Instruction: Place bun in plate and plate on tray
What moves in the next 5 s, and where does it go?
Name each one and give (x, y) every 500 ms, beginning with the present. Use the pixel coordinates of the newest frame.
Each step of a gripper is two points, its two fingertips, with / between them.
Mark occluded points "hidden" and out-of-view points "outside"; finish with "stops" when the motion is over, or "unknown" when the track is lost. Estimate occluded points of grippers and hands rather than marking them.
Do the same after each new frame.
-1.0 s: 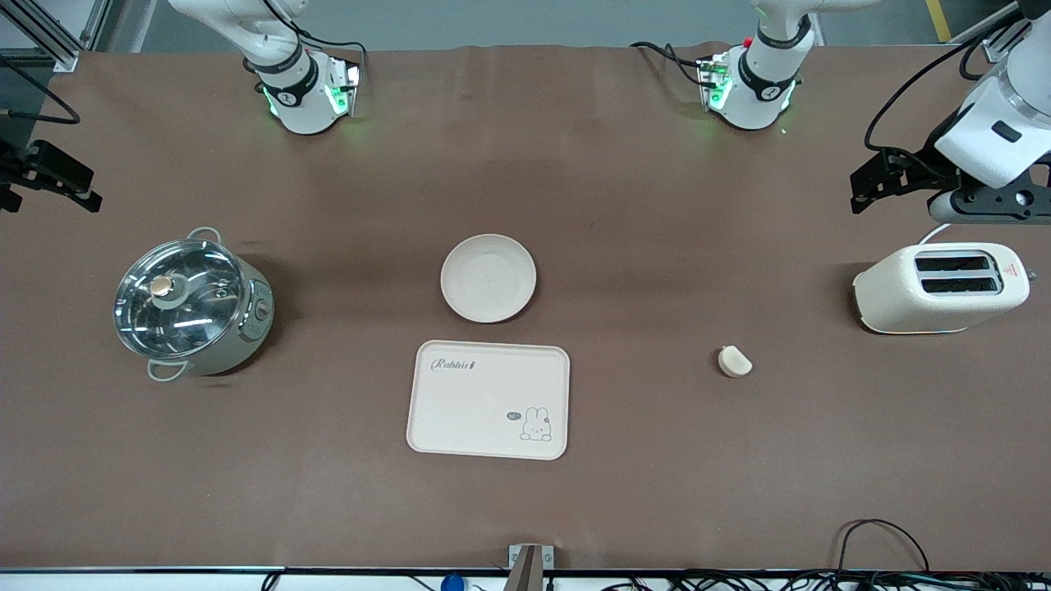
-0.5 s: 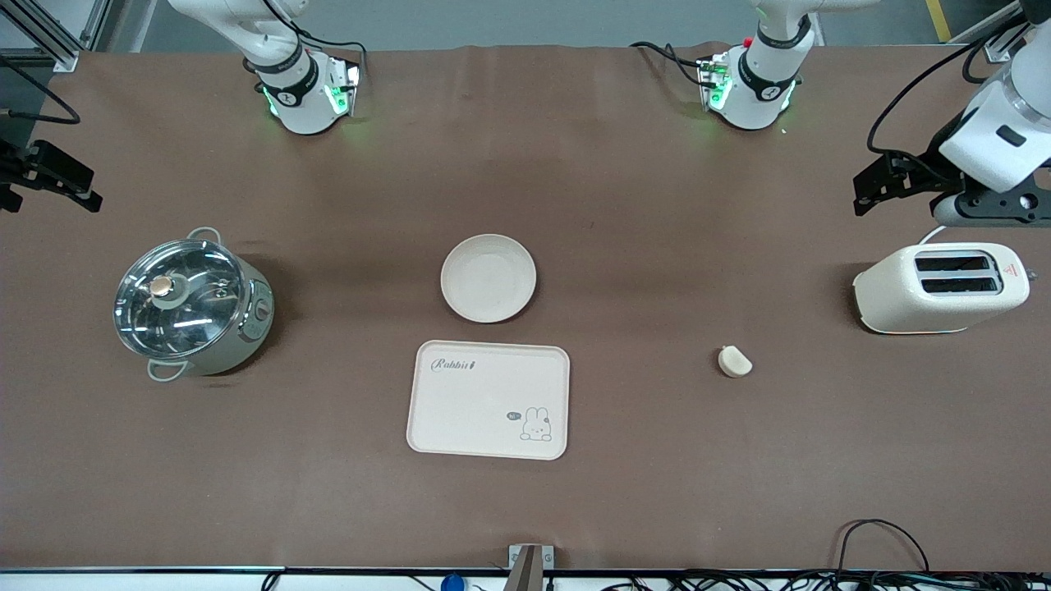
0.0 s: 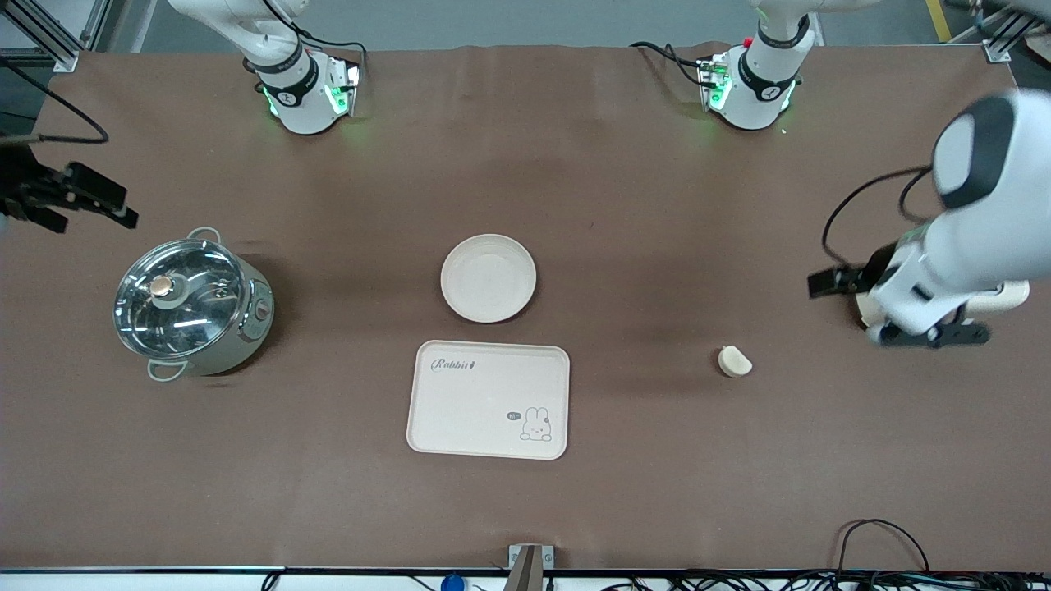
small white bun: (734, 361) (734, 361) (734, 361) (734, 361) (734, 361) (727, 359) (647, 327) hidden hidden hidden hidden
robot's left gripper: (814, 292)/(871, 291) (765, 351)/(811, 338) (745, 362)/(782, 339) (732, 372)/(759, 347) (722, 374)/(743, 353) (724, 368)/(734, 359) (641, 340)/(652, 332) (529, 296)/(541, 287) (487, 299)/(502, 286) (481, 313)/(513, 286) (605, 356)/(645, 325)
robot's right gripper: (72, 229)/(136, 225) (199, 285)/(251, 285) (297, 300)/(344, 300) (371, 293)/(411, 294) (400, 270)/(435, 274) (403, 260)/(435, 267) (405, 260)/(438, 266) (404, 263)/(437, 270) (422, 263)/(455, 269) (444, 267)/(469, 271) (458, 272)/(460, 273)

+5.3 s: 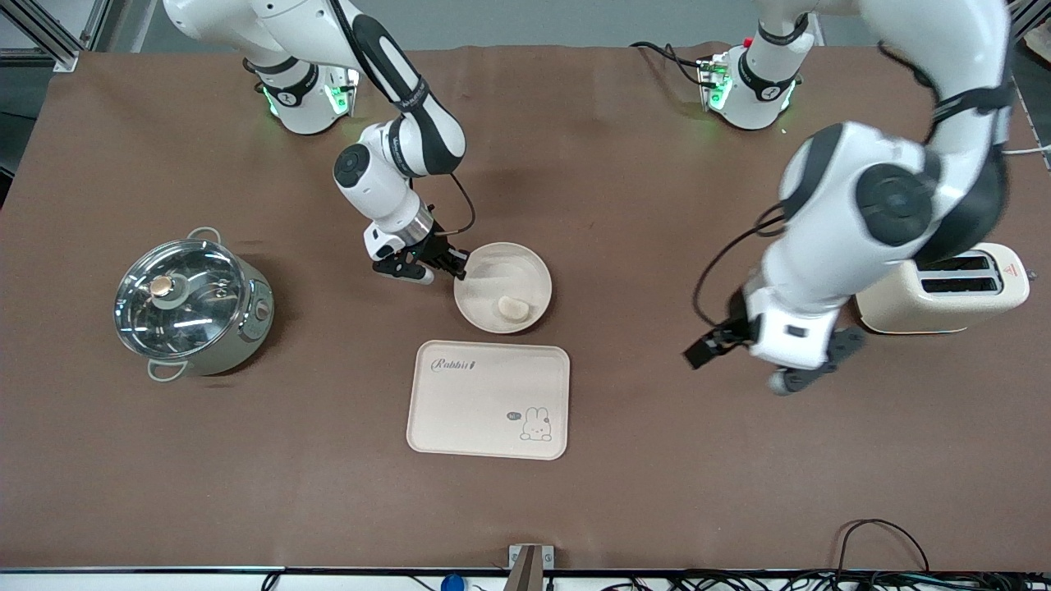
small white bun: (514, 307) (512, 338) (500, 382) (485, 418) stops
round cream plate: (502, 287) (504, 313) (494, 355) (481, 391) stops
robot's left gripper: (695, 361)/(741, 332) (841, 309)/(903, 295) (913, 237)/(987, 230) (896, 197)/(972, 192) (888, 189)/(962, 185) (884, 191)/(957, 187) (880, 203)/(952, 200) (878, 211)/(950, 208) (879, 211)/(951, 208) (879, 208)/(952, 206) (856, 197)/(930, 198)
robot's right gripper: (460, 276)/(462, 276) (465, 285)/(467, 285) (449, 349)/(450, 349) (445, 369)/(446, 369) (439, 370)/(445, 374) (427, 365)/(451, 379) (422, 369)/(446, 384) (363, 364)/(391, 380) (246, 341)/(287, 352) (73, 252)/(131, 259) (12, 231)/(77, 230)

